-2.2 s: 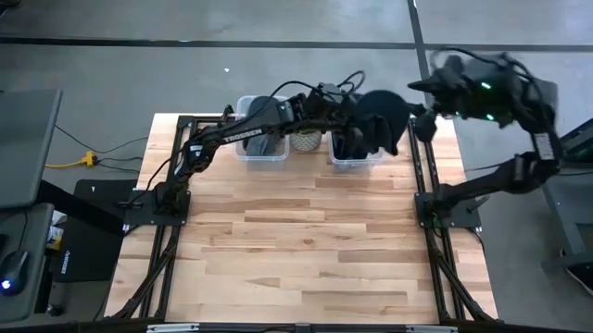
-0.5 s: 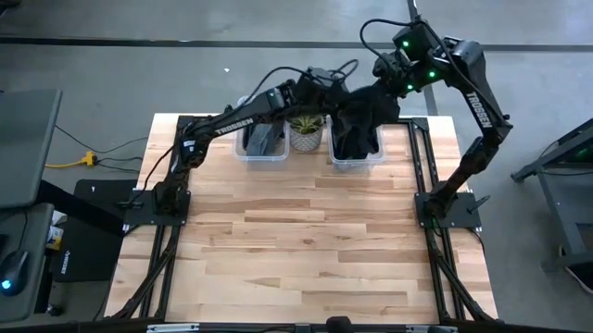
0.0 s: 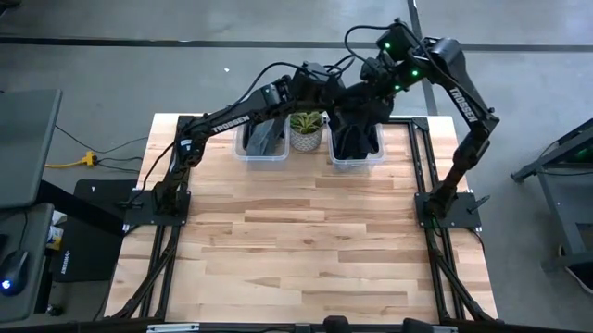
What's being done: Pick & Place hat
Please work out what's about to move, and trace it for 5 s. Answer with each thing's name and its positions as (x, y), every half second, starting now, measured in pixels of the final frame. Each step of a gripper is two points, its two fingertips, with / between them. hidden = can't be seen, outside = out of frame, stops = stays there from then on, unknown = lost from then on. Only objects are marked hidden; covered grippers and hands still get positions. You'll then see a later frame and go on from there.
dark baseball cap: (362, 106) (361, 105) (361, 106) (360, 104) (361, 97) (363, 93) (359, 102) (357, 122) (363, 139) (360, 140) (359, 140)
robot's left gripper: (350, 97)/(350, 97) (349, 93)/(349, 93) (350, 93)/(350, 93) (348, 96)/(350, 105) (313, 89)/(316, 102) (301, 94)/(304, 106) (300, 90)/(302, 101) (297, 88)/(299, 99) (298, 90)/(300, 101) (298, 90)/(301, 100) (303, 85)/(306, 96)
robot's right gripper: (357, 109)/(360, 96) (360, 103)/(361, 96) (360, 100)/(361, 99) (362, 98)/(362, 98) (366, 94)/(366, 93) (371, 87)/(371, 86) (360, 96)/(360, 95) (363, 119)/(364, 118) (371, 132)/(371, 132) (365, 134)/(365, 134) (356, 135)/(356, 134)

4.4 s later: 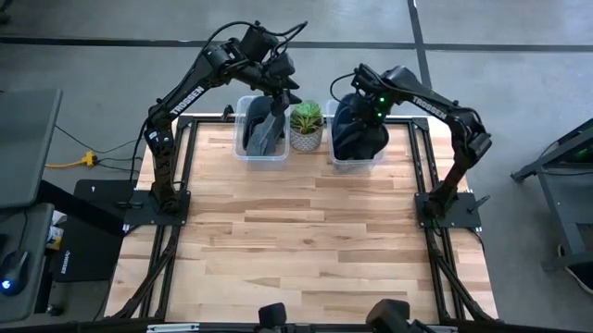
robot's left gripper: (298, 90)/(300, 101) (303, 86)/(305, 96) (303, 85)/(306, 96) (303, 86)/(305, 96) (294, 85)/(297, 96) (284, 102)/(286, 113) (264, 120)/(266, 129) (250, 145)/(253, 152) (242, 152)/(244, 158) (238, 154)/(240, 159) (236, 151)/(238, 156)
robot's right gripper: (364, 132)/(364, 132) (358, 134)/(358, 134) (357, 139)/(357, 135) (361, 132)/(361, 119) (361, 125)/(364, 112) (371, 139)/(375, 128) (386, 136)/(390, 127) (384, 136)/(385, 129) (385, 144)/(384, 138) (401, 143)/(401, 139) (400, 142)/(399, 138)

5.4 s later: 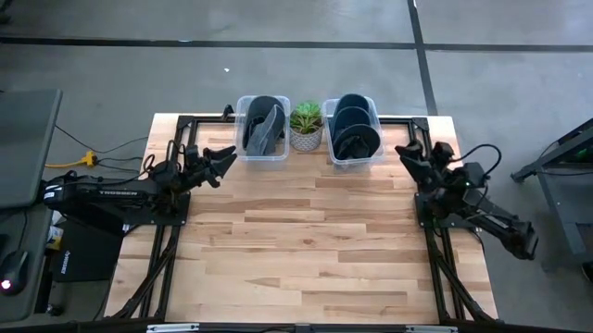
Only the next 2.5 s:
robot's right gripper: (401, 156)/(396, 147) (385, 166)/(383, 157) (372, 180)/(373, 170) stops

